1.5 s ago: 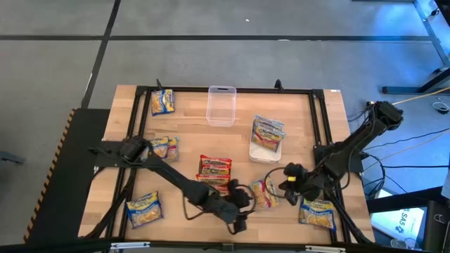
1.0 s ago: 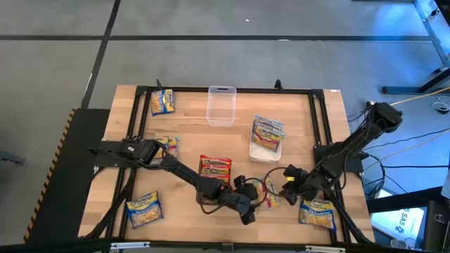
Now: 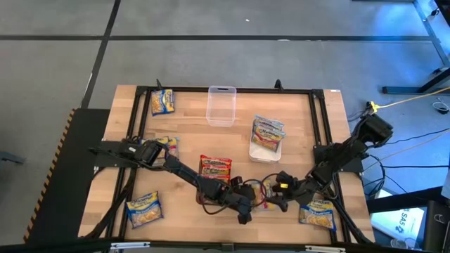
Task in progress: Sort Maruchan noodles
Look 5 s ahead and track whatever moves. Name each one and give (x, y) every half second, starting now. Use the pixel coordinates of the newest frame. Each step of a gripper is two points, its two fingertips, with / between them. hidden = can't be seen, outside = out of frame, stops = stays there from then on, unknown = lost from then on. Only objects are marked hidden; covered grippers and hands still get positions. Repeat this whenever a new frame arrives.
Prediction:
pink and yellow noodle packet: (263, 195) (263, 196) (263, 198) (263, 200) (257, 163) (260, 138) (265, 134) (266, 140) stops
robot's left gripper: (252, 195)/(254, 205) (256, 196)/(259, 206) (255, 199)/(256, 209) (242, 196)/(242, 207) (218, 177)/(218, 189) (211, 166)/(212, 176) stops
robot's right gripper: (264, 200)/(267, 191) (261, 199)/(263, 190) (262, 197)/(263, 194) (262, 201)/(262, 197) (255, 171)/(256, 166) (259, 140)/(260, 136) (263, 141)/(264, 137) (263, 146)/(263, 142) (264, 148)/(265, 143) (264, 140)/(265, 132) (266, 137)/(267, 129)

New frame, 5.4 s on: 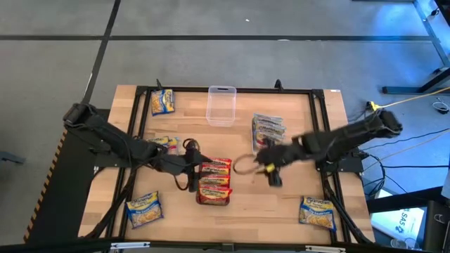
pink and yellow noodle packet: (166, 150) (166, 150) (166, 150) (166, 149) (168, 157) (174, 180) (180, 203) (184, 210) (187, 213) (191, 214) (200, 213)
blue noodle packet: (154, 148) (154, 148) hidden hidden (157, 136) stops
blue noodle packet: (144, 209) (144, 209) (144, 209) (144, 209) (144, 211) (145, 214) (145, 217) (146, 220) (147, 223) stops
bin of red noodle packets: (214, 181) (214, 181) (214, 181) (214, 181) (214, 181) (214, 181) (214, 181) (214, 181) (215, 180) (213, 173) (211, 167)
robot's left gripper: (214, 162)/(215, 172) (163, 174)/(170, 180) (152, 156)/(161, 160) (158, 146)/(167, 150) (162, 150)/(170, 154) (172, 181)/(177, 188) (178, 197)/(182, 205) (189, 210)/(192, 218) (194, 211)/(197, 220) (184, 222)/(187, 231) (195, 223)/(197, 231)
robot's right gripper: (256, 172)/(255, 162) (259, 184)/(259, 174) (258, 183)/(259, 173) (257, 184)/(258, 174) (258, 185)/(258, 176) (258, 185)/(258, 176) (258, 185)/(258, 176) (257, 197)/(256, 187) (241, 221)/(239, 211) (223, 203)/(224, 193) (243, 207)/(243, 197)

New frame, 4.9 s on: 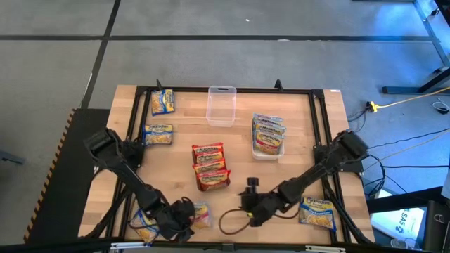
pink and yellow noodle packet: (198, 215) (212, 207) (217, 204) (216, 205) (216, 206) (218, 208) (220, 212) (219, 214) (220, 214) stops
robot's left gripper: (190, 223)/(193, 232) (213, 218)/(215, 227) (223, 225)/(224, 236) (214, 216)/(215, 227) (211, 216)/(212, 227) (219, 222)/(220, 233) (216, 223)/(216, 234) (202, 217)/(204, 228) (207, 215)/(209, 225) (212, 213)/(214, 224) (215, 211)/(217, 222)
robot's right gripper: (238, 205)/(238, 195) (248, 214)/(248, 204) (257, 213)/(258, 203) (250, 210)/(252, 202) (235, 213)/(239, 202) (234, 212)/(238, 202) (236, 216)/(239, 206) (235, 212)/(239, 203) (231, 207)/(237, 199) (226, 213)/(230, 204) (222, 222)/(223, 210)

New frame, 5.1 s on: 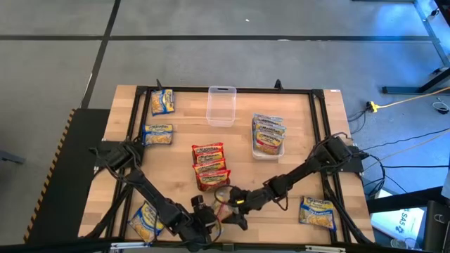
pink and yellow noodle packet: (222, 212) (222, 214) (232, 220) (247, 214) (259, 203) (260, 199) (257, 198) (253, 194) (247, 192) stops
robot's left gripper: (215, 212)/(217, 222) (209, 216)/(211, 226) (203, 218)/(205, 230) (221, 218)/(223, 229) (237, 206)/(239, 218) (246, 197)/(249, 213) (252, 193)/(254, 213) (254, 189)/(256, 207) (249, 189)/(252, 201) (240, 189)/(243, 199) (239, 194)/(240, 203)
robot's right gripper: (222, 224)/(222, 212) (224, 220)/(223, 215) (232, 224)/(231, 219) (253, 218)/(252, 212) (266, 206)/(266, 200) (265, 205)/(264, 199) (262, 208)/(261, 200) (256, 199)/(255, 192) (259, 195)/(258, 179) (273, 194)/(273, 175) (261, 199)/(258, 181)

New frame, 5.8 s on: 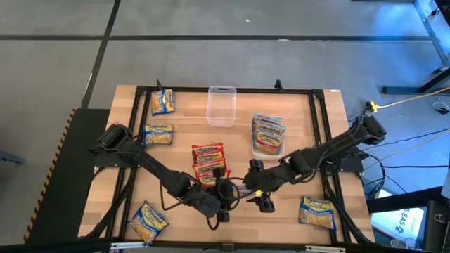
pink and yellow noodle packet: (246, 191) (249, 188) (256, 176) (267, 148) (267, 144) (267, 145) (268, 146) (270, 149) stops
robot's left gripper: (240, 187)/(241, 196) (240, 187)/(241, 196) (226, 192)/(226, 202) (222, 194)/(223, 204) (222, 195)/(223, 205) (223, 194)/(224, 204) (223, 193)/(224, 203) (223, 193)/(224, 202) (224, 193)/(225, 202) (224, 192)/(225, 202) (230, 206)/(230, 216)
robot's right gripper: (247, 201)/(244, 185) (246, 195)/(245, 190) (264, 175)/(263, 173) (272, 148)/(272, 145) (270, 150)/(270, 148) (271, 148)/(271, 146) (273, 150)/(273, 148) (272, 155)/(272, 153) (270, 157)/(270, 154) (277, 158)/(278, 148) (298, 198)/(299, 188)

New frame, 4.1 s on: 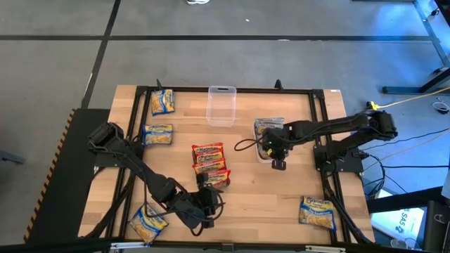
blue noodle packet: (317, 213) (317, 213) (317, 213) (307, 214) (285, 214) (278, 211) (270, 207) (266, 205) stops
robot's left gripper: (224, 193)/(225, 202) (224, 192)/(225, 202) (230, 208)/(230, 218) (229, 213)/(230, 223) (234, 209)/(235, 219) (244, 218)/(245, 228) (261, 223)/(261, 232) (260, 220)/(260, 229) (258, 217)/(259, 226) (256, 213)/(257, 221) (257, 213)/(257, 222)
robot's right gripper: (271, 157)/(271, 153) (280, 161)/(281, 151) (304, 205)/(305, 196) (313, 214)/(313, 214) (276, 213)/(276, 212) (266, 205)/(266, 205) (271, 193)/(272, 189) (268, 197)/(273, 186) (266, 201)/(270, 192) (263, 210)/(266, 203) (262, 211)/(263, 206)

